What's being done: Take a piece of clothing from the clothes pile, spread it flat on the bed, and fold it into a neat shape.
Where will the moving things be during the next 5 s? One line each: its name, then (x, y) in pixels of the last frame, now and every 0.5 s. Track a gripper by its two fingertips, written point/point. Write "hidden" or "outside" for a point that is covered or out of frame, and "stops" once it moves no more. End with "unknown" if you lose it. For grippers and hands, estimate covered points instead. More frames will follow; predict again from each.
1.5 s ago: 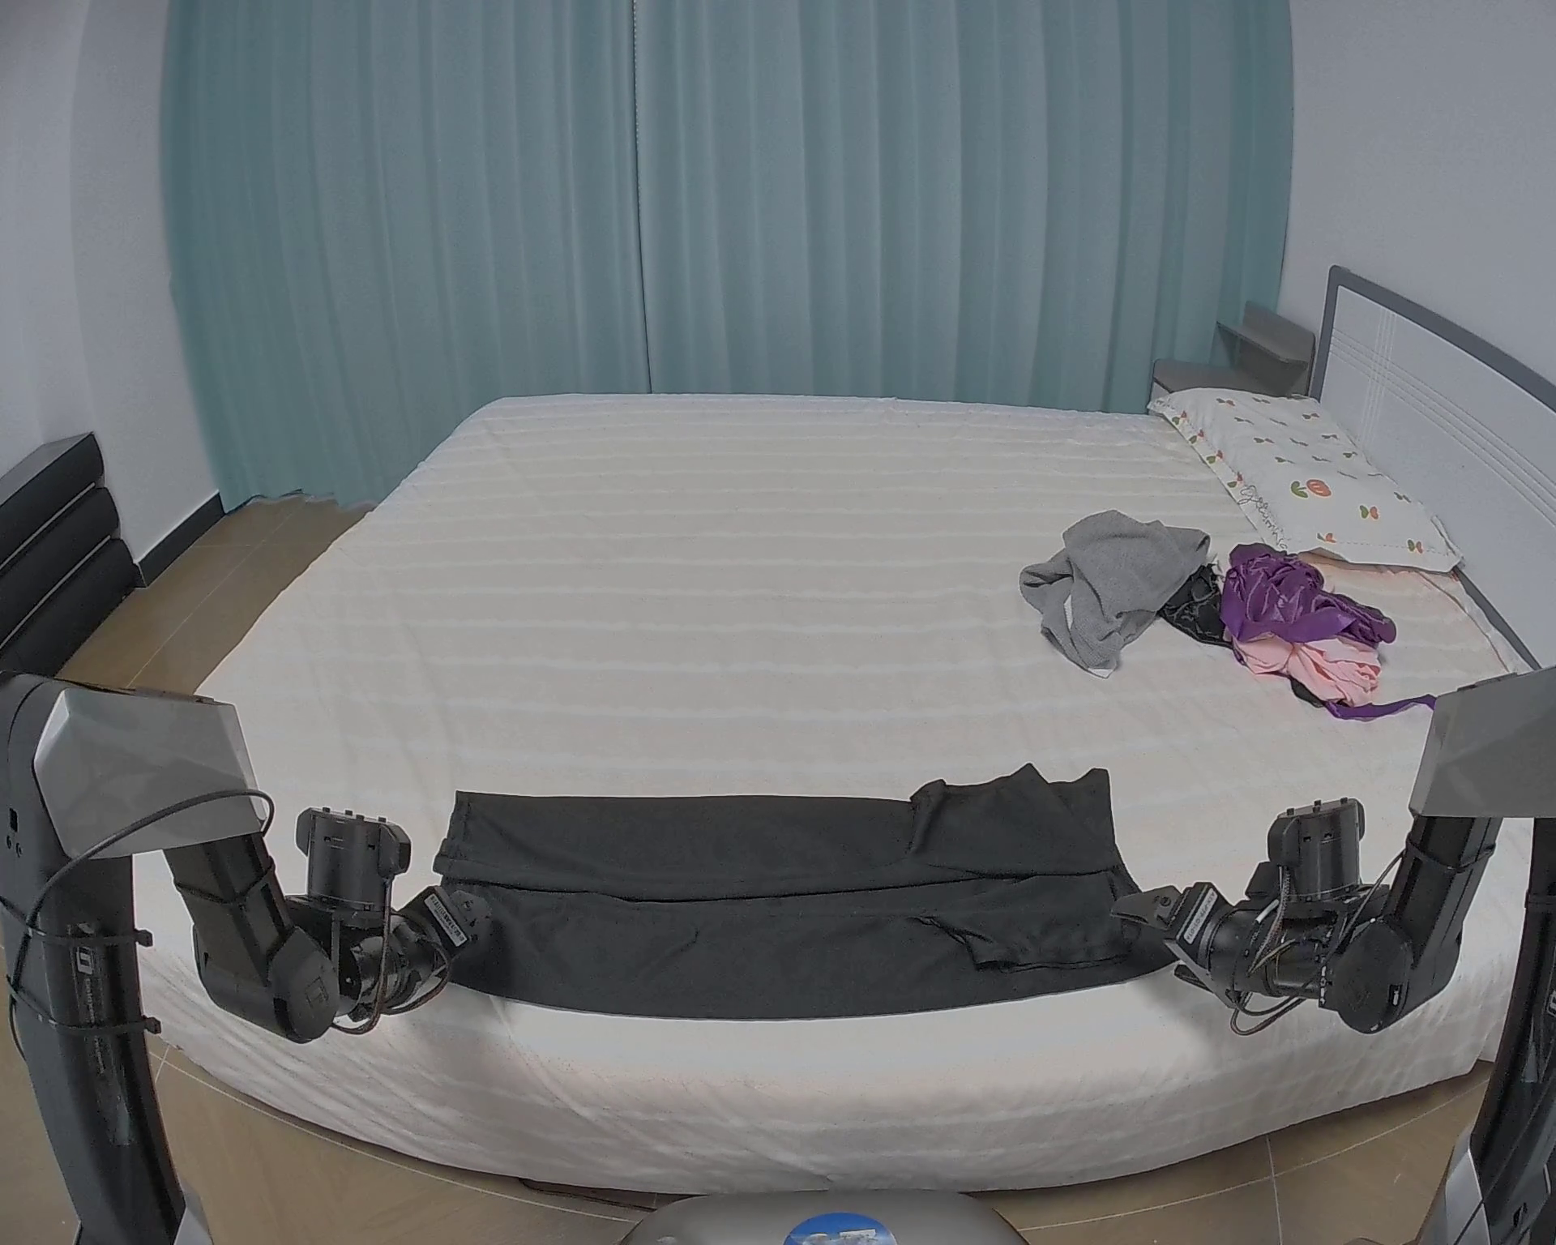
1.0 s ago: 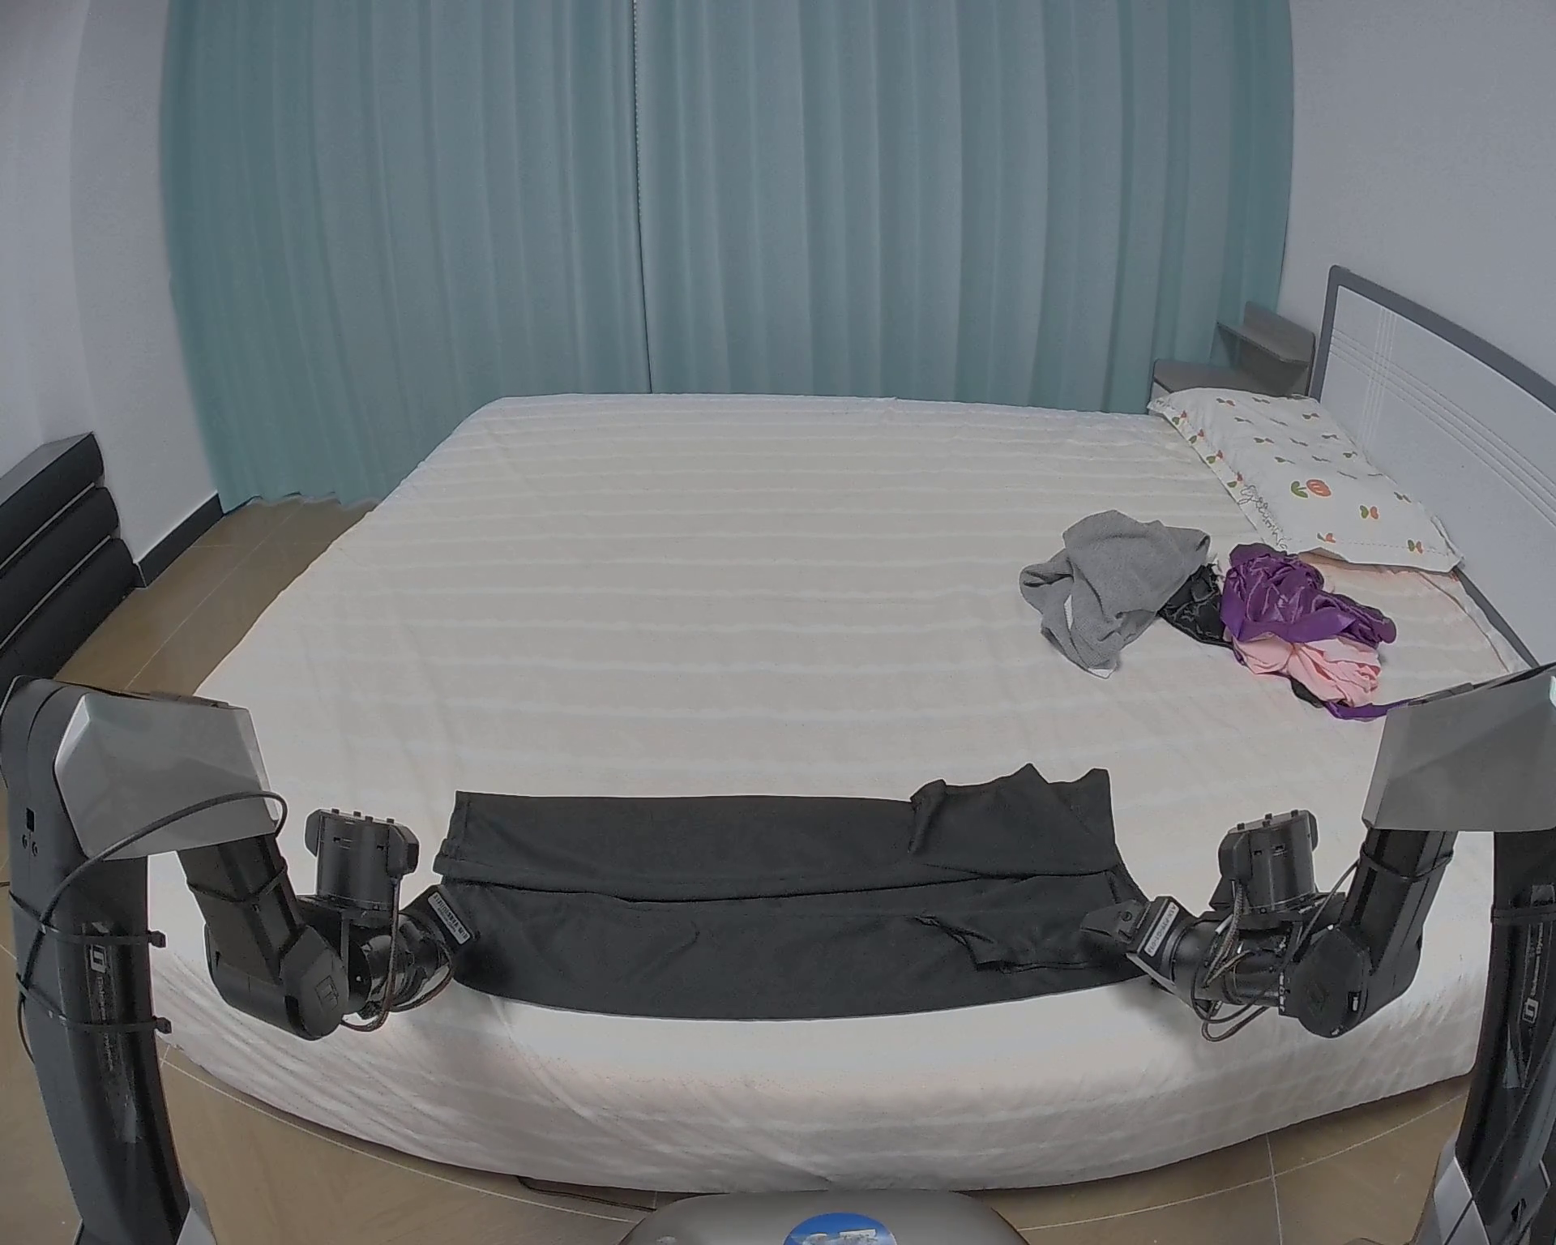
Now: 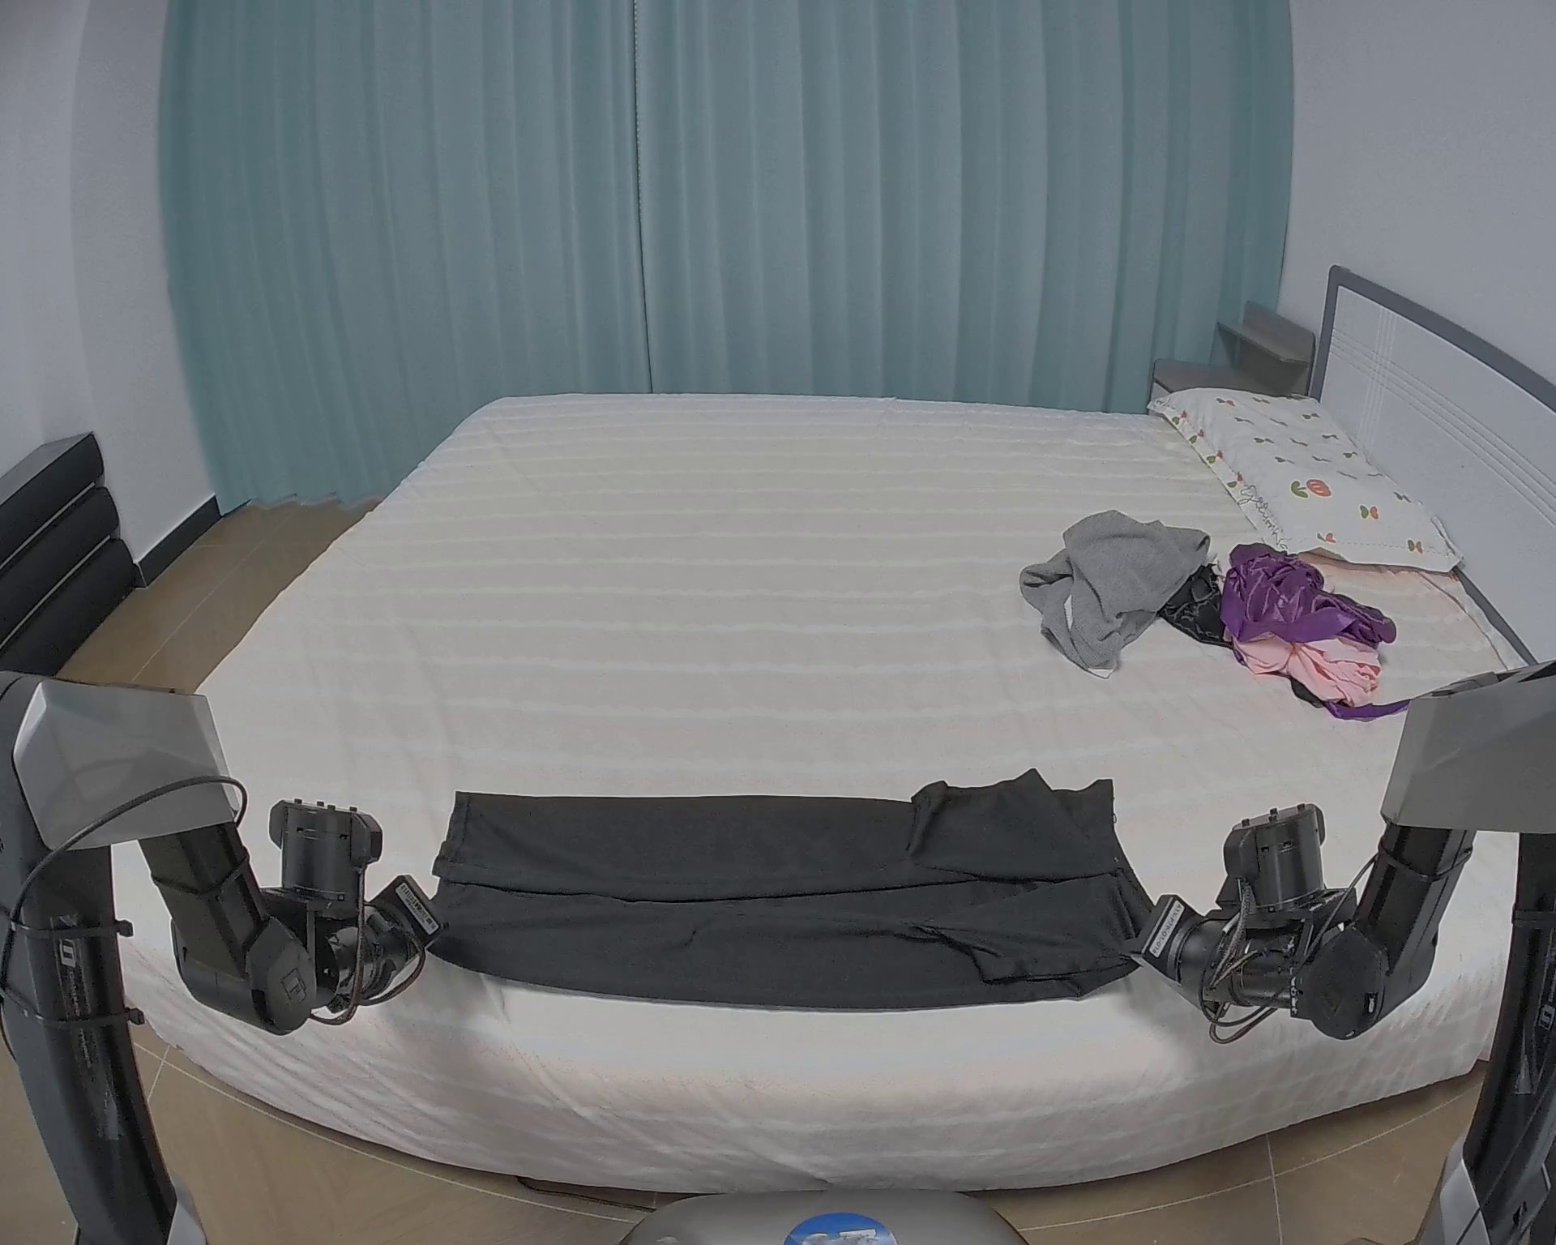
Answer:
black garment: (790, 897) (790, 901) (790, 904) (790, 907) (790, 907) (790, 907) (791, 929) (792, 957) (793, 980) stops
robot's left gripper: (417, 932)/(421, 928) (407, 945)/(412, 941) (405, 966)/(416, 959) (381, 988)/(457, 931) (377, 984)/(451, 926) (373, 976)/(447, 917) (360, 943)/(426, 875) (380, 930)/(443, 861) (411, 867)/(475, 806) (422, 868)/(484, 811) (445, 852)/(465, 835)
robot's right gripper: (1127, 951)/(1131, 955) (1127, 976)/(1132, 979) (1129, 991)/(1135, 995) (1114, 960)/(1189, 1004) (1159, 981)/(1169, 987) (1166, 969)/(1182, 978) (1149, 908)/(1216, 960) (1149, 899)/(1211, 955) (1143, 904)/(1206, 959) stops

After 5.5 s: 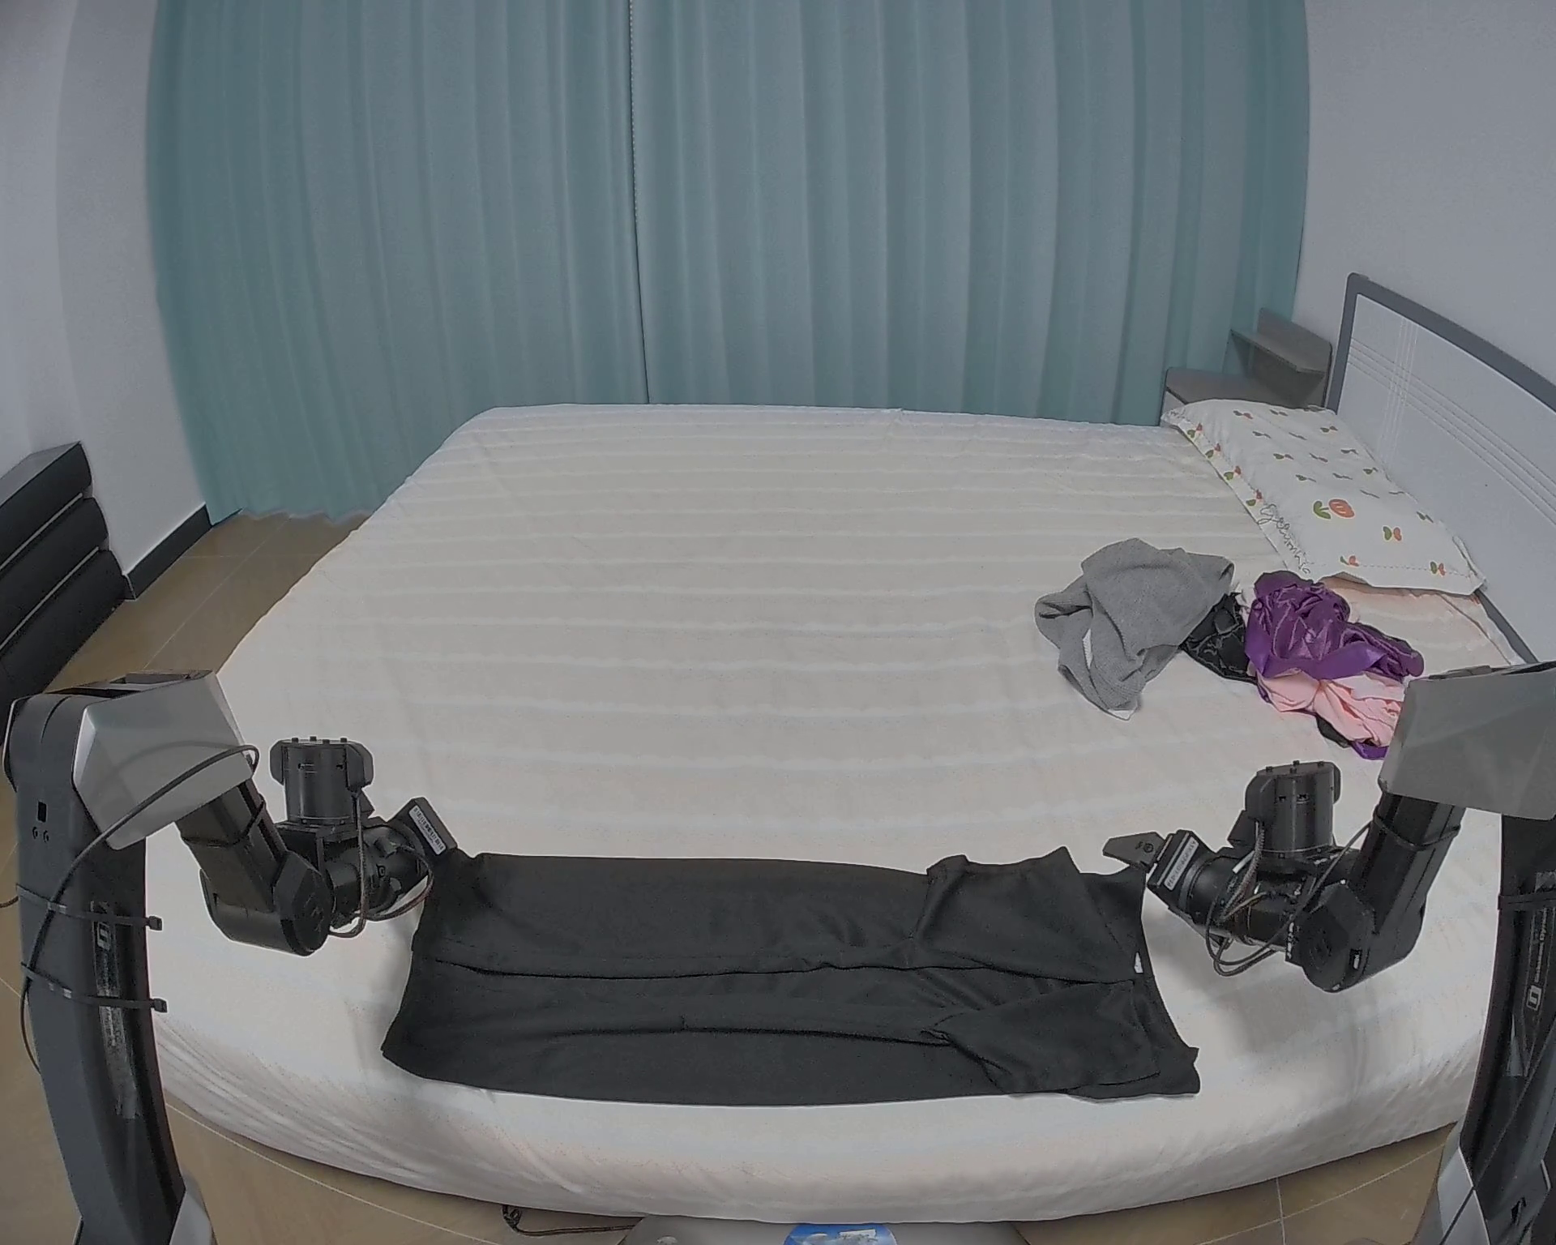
black garment: (793, 980) (793, 980) (793, 980) (793, 980) (793, 980) (793, 980) (792, 977) (787, 962) (782, 947) (757, 945) (717, 951)
robot's left gripper: (443, 845)/(447, 842) (436, 849)/(440, 846) (421, 857)/(442, 838) (400, 895)/(467, 843) (420, 938)/(499, 914) (463, 939)/(470, 937) (456, 941)/(462, 939) (457, 921)/(462, 919) (461, 889)/(466, 886) (486, 862)/(491, 859) (554, 842)/(560, 839)
robot's right gripper: (1110, 850)/(1172, 905) (1090, 858)/(1123, 882) (1119, 862)/(1133, 872) (1105, 838)/(1168, 889) (1122, 881)/(1181, 930) (1124, 888)/(1183, 937) stops

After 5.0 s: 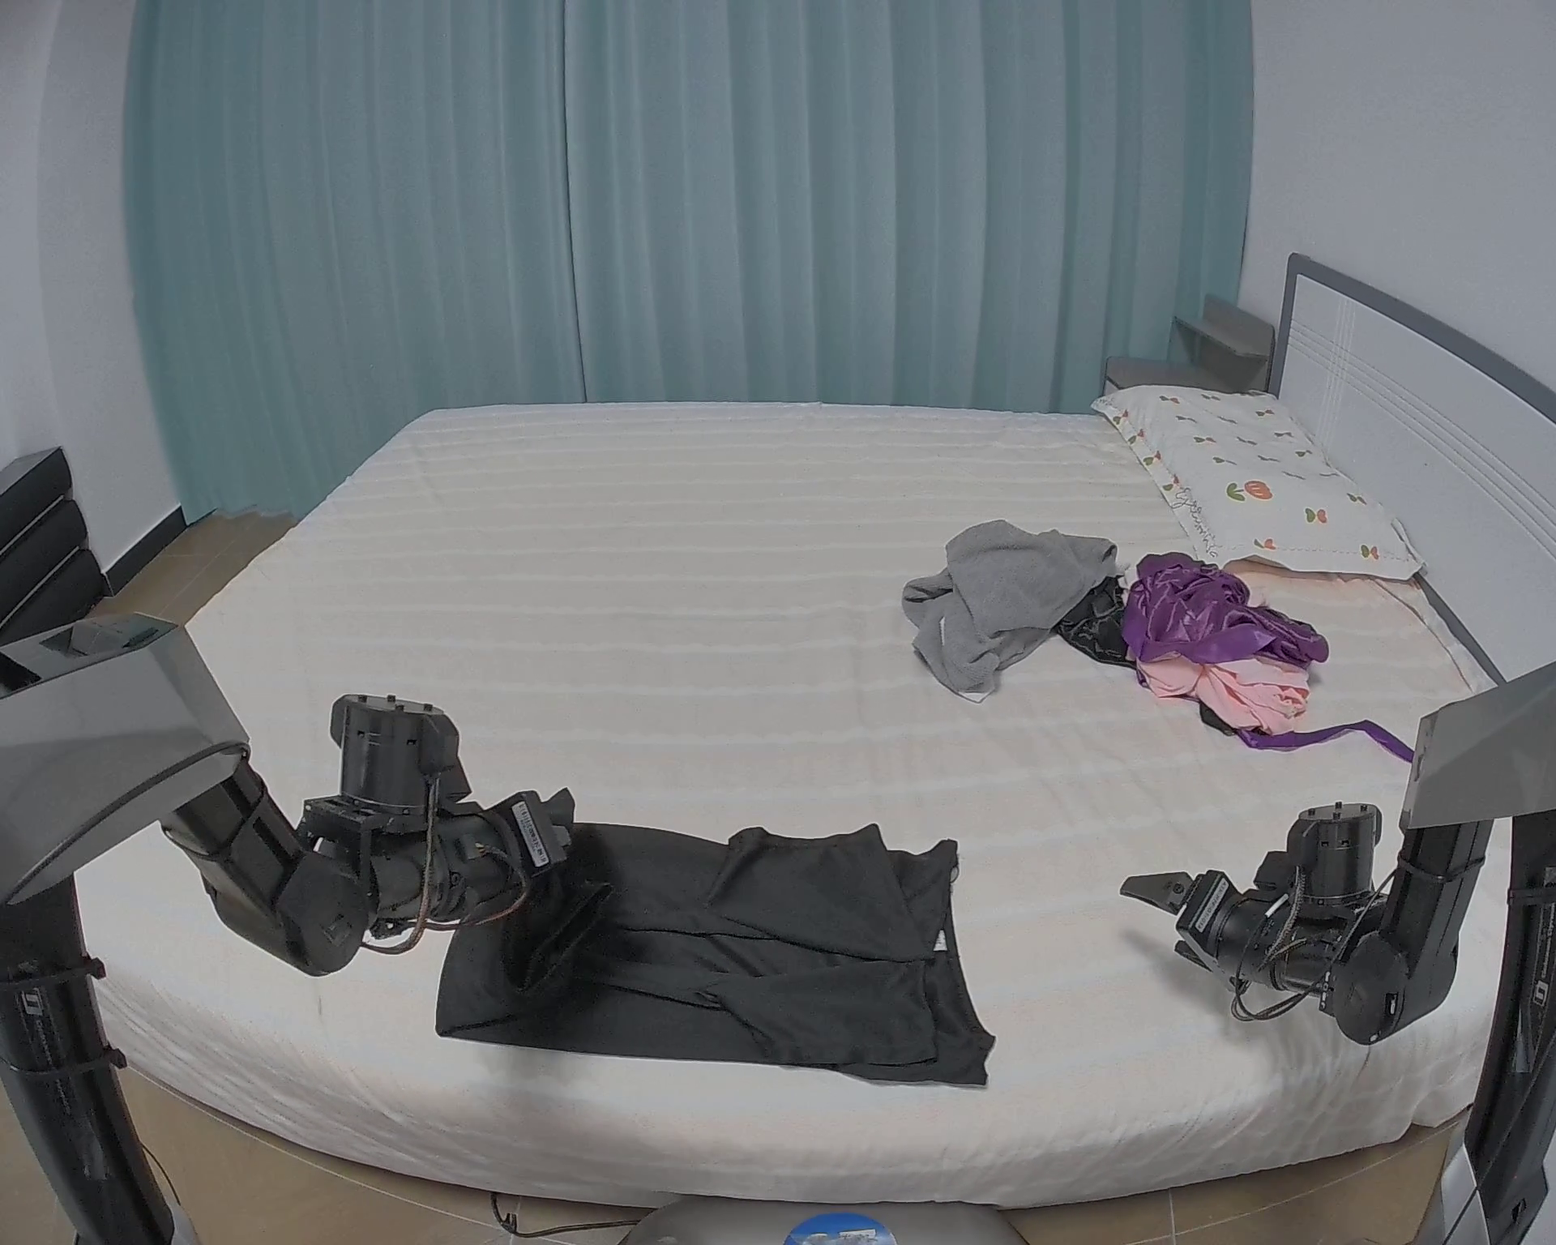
black garment: (717, 951) (642, 961) (598, 975) (600, 980) (606, 979) (652, 974) (753, 972) (807, 981) stops
robot's left gripper: (554, 842)/(560, 839) (653, 829)/(660, 827) (711, 875)/(723, 871) (636, 877)/(736, 824) (543, 891)/(616, 812) (497, 915)/(554, 827) (481, 921)/(533, 832) (484, 929)/(536, 842) stops
robot's right gripper: (1128, 887)/(1180, 945) (1121, 893)/(1174, 950) (1116, 896)/(1171, 952) (1075, 908)/(1135, 959) (998, 891)/(1066, 936) (906, 859)/(990, 892) (866, 862)/(961, 874) (898, 890)/(945, 885) (961, 867)/(966, 867) (982, 855)/(1000, 858) (943, 908)/(1033, 926)

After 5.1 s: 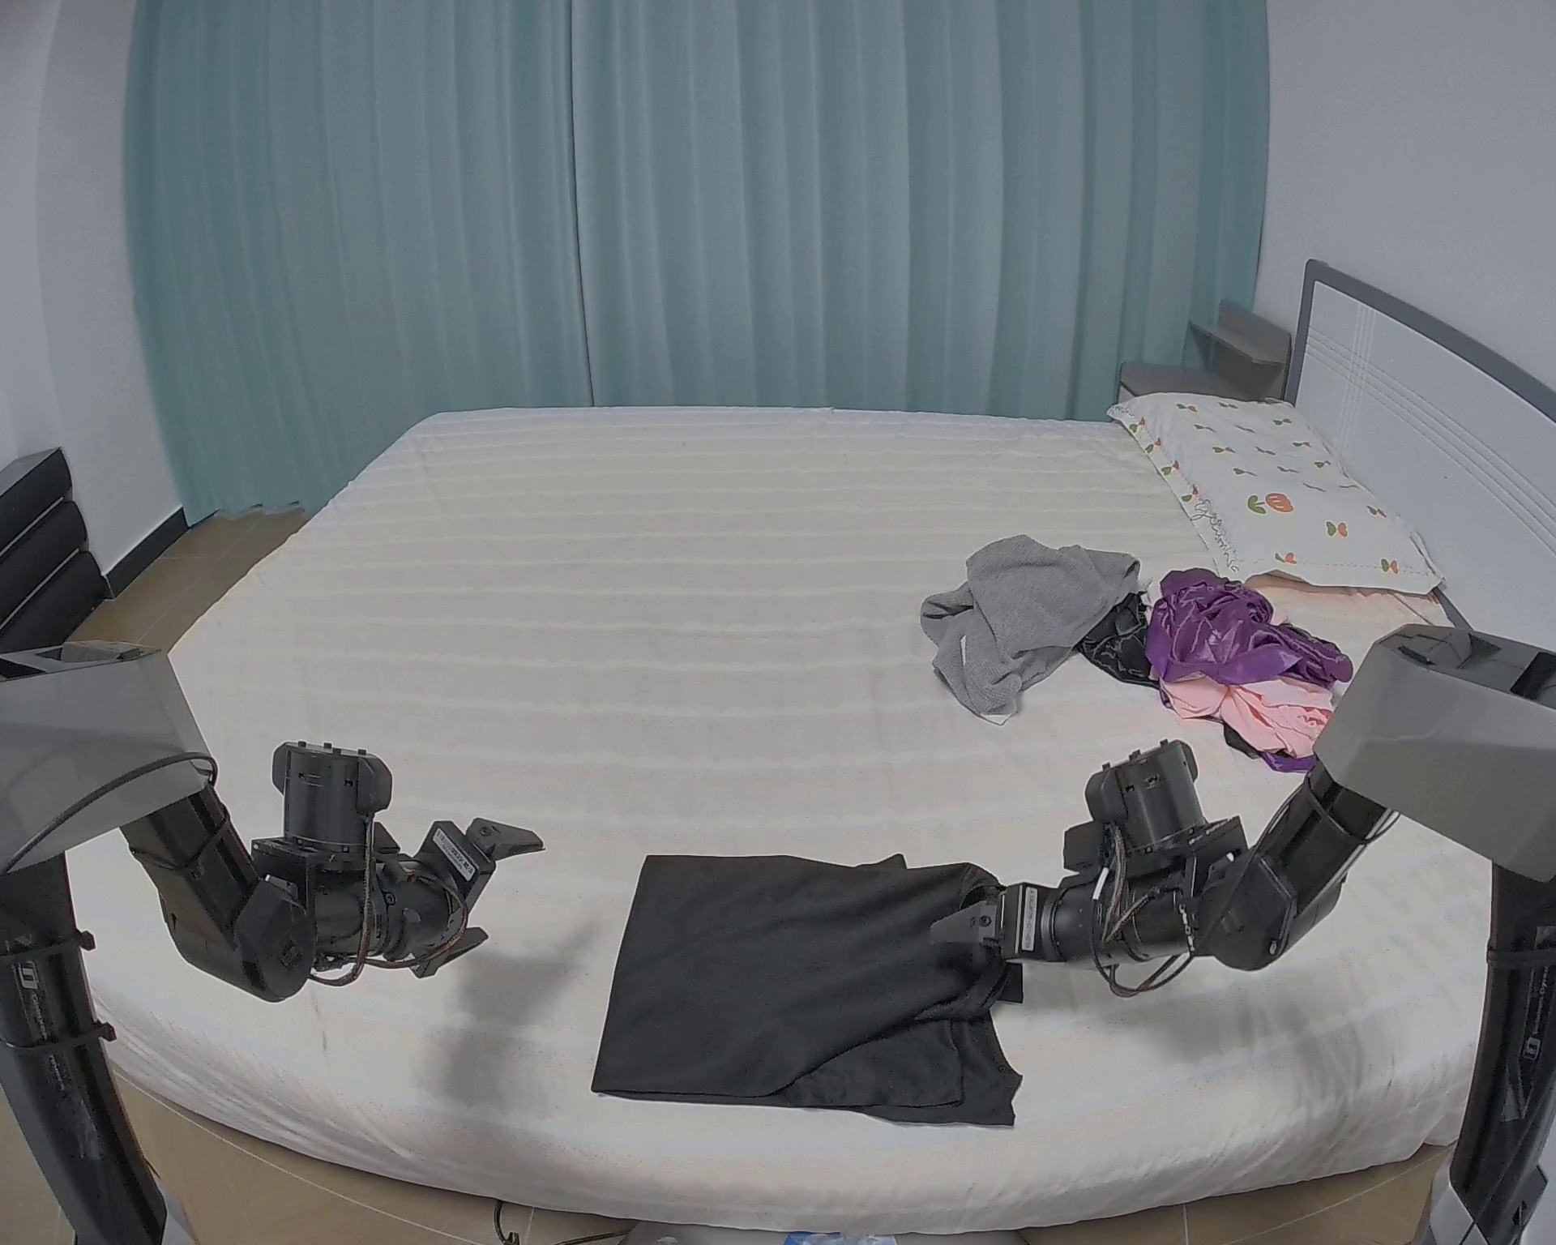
robot's left gripper: (484, 933)/(537, 846) (485, 935)/(539, 848) (487, 936)/(542, 850) (526, 942)/(591, 860) (533, 953)/(600, 873) (531, 957)/(597, 877) stops
robot's right gripper: (938, 933)/(1030, 947) (919, 968)/(1000, 982) (948, 939)/(953, 940) (877, 850)/(882, 853) (821, 833)/(871, 859) (856, 880)/(951, 914) (854, 933)/(949, 966) (844, 930)/(943, 972) (827, 939)/(929, 982) (859, 945)/(873, 953) (883, 944)/(888, 947)

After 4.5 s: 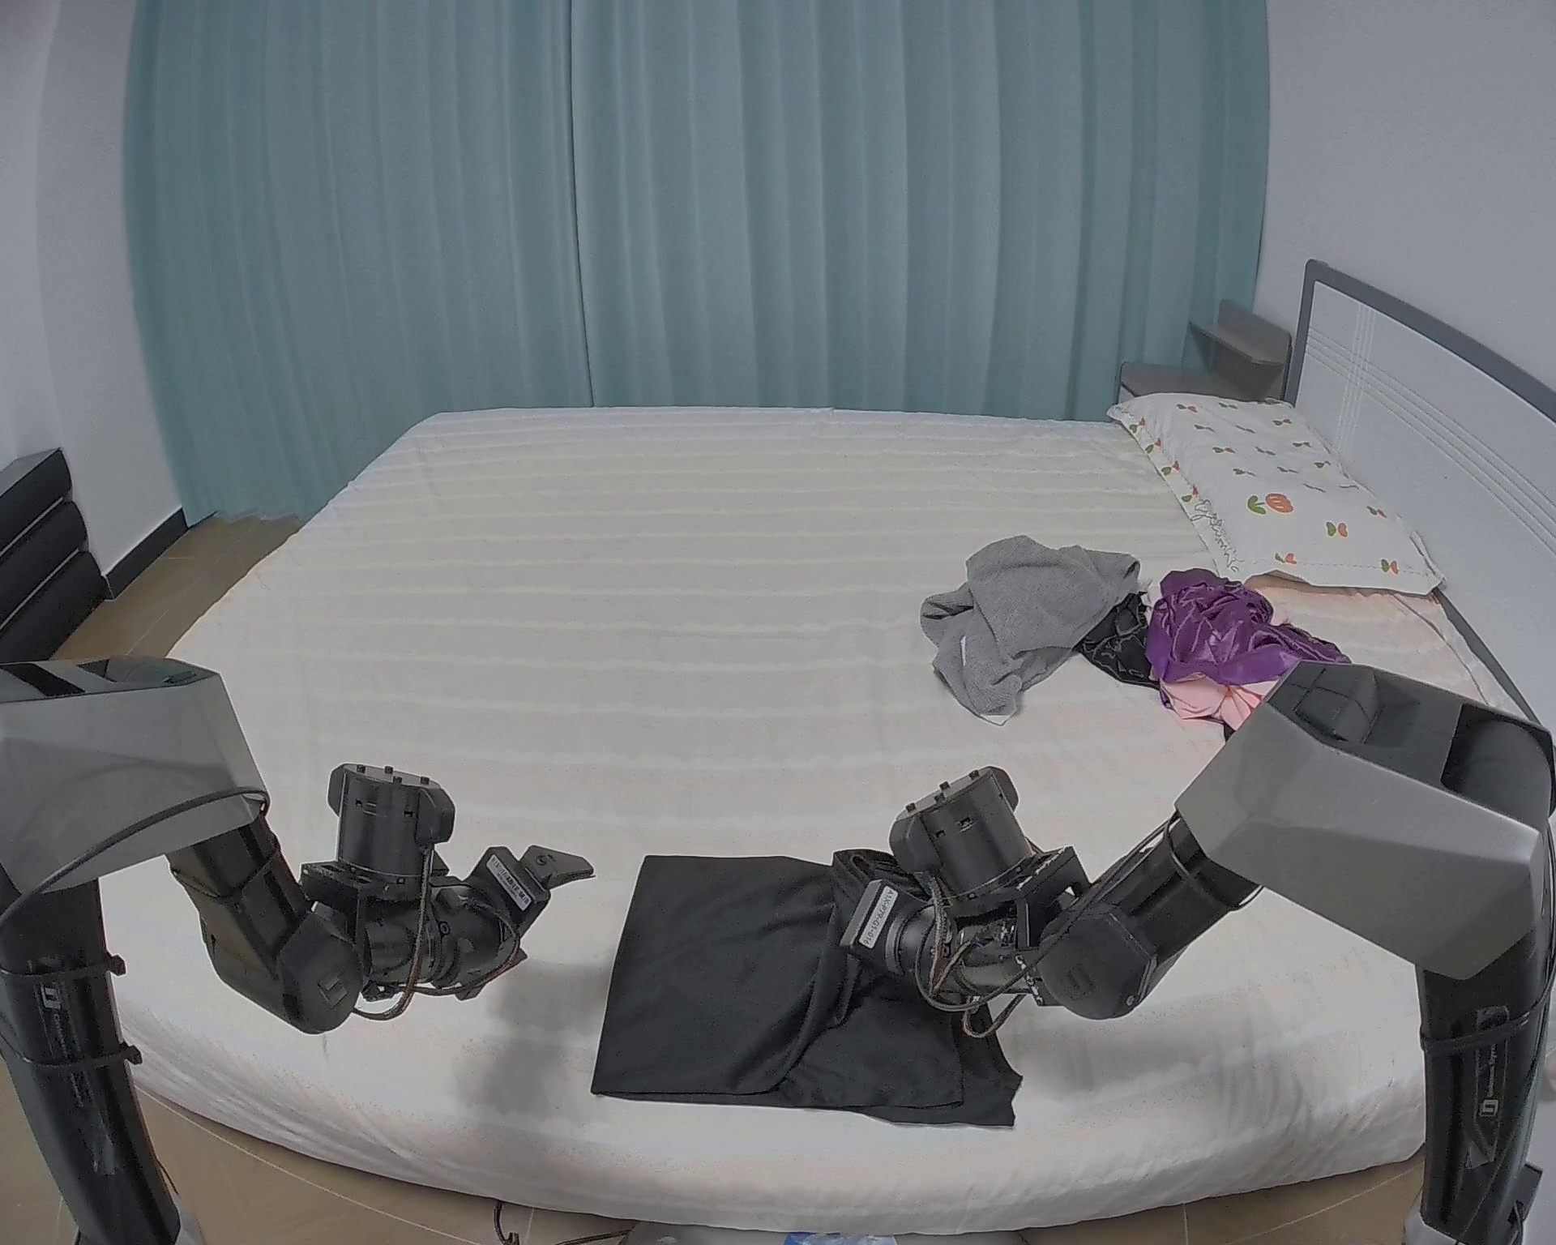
robot's left gripper: (522, 953)/(587, 872) (522, 952)/(587, 871) (522, 952)/(587, 871) (522, 950)/(586, 869) (521, 949)/(586, 868) (543, 913)/(608, 833) (613, 876)/(696, 819) (620, 878)/(701, 834) (642, 855)/(648, 852) (619, 859)/(624, 856) (582, 885)/(661, 826)
robot's right gripper: (859, 945)/(873, 953) (883, 944)/(888, 947) (927, 958)/(934, 960) (969, 968)/(976, 970) (935, 985)/(1060, 1000) (943, 902)/(1046, 929) (942, 877)/(1019, 906) (982, 886)/(987, 889) (990, 871)/(995, 873) (978, 856)/(983, 859) (952, 865)/(1034, 908)

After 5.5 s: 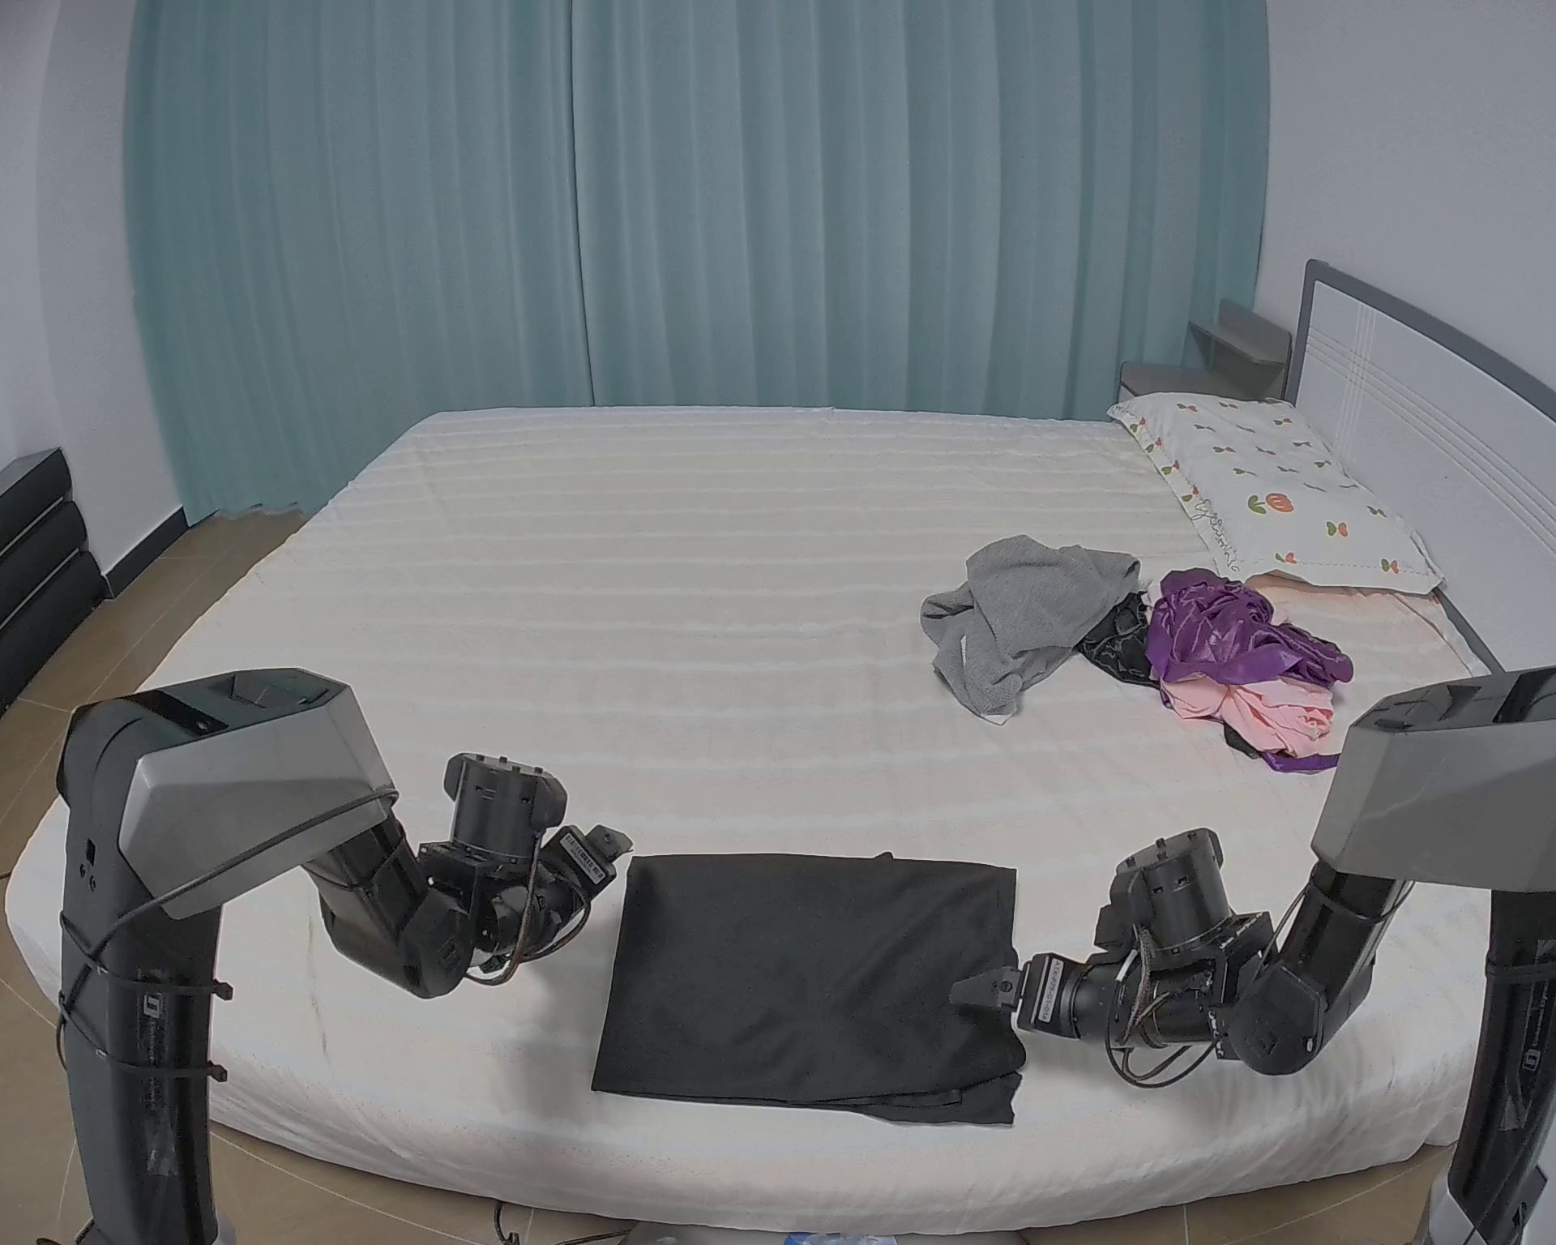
robot's left gripper: (550, 916)/(623, 846) (519, 923)/(586, 849) stops
robot's right gripper: (959, 991)/(1048, 1019) (975, 1038)/(1021, 1048) (1016, 1051)/(1021, 1052) (1034, 1069)/(1039, 1070) (969, 1006)/(1063, 1027) (961, 874)/(1045, 913) (994, 893)/(1006, 899) (1017, 883)/(1022, 886) (1027, 891)/(1032, 893) (1003, 873)/(1082, 921) (1046, 856)/(1105, 922)

